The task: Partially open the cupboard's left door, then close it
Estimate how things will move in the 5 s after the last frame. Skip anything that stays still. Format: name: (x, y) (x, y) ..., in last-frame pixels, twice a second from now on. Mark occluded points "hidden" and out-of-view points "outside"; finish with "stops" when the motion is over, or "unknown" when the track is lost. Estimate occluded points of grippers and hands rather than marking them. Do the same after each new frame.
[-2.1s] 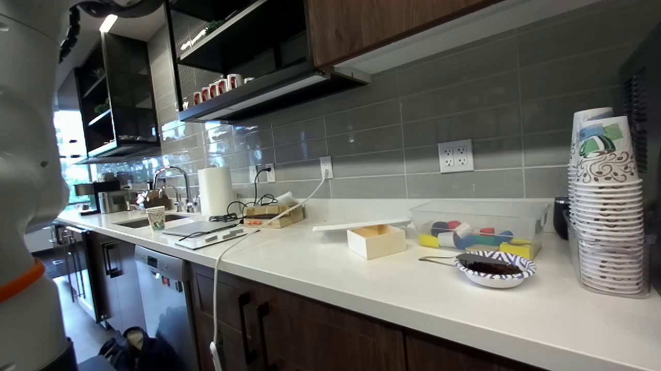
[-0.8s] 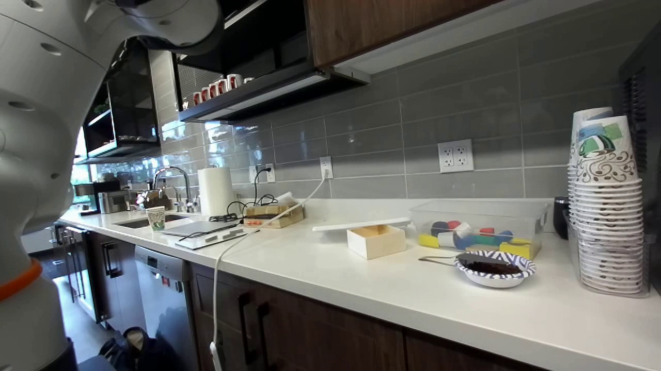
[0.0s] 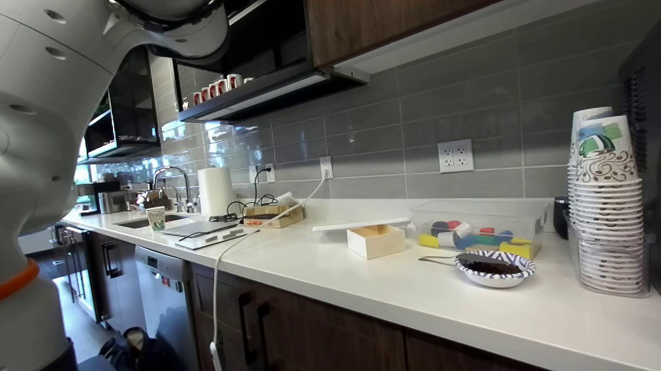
brown wooden cupboard door: (376, 23) (376, 23) (376, 23) (376, 23) (376, 23) (371, 23) (365, 23) (355, 23) (345, 23) (336, 23) (328, 23)

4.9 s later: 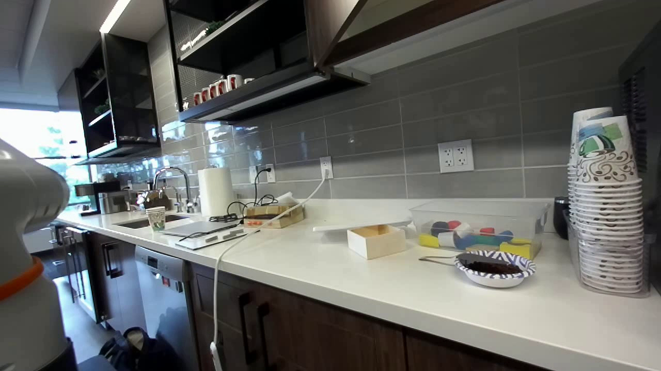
brown wooden cupboard door: (328, 23) (326, 23) (325, 23) (328, 23) (333, 23) (340, 23) (349, 23) (361, 23) (371, 23) stops

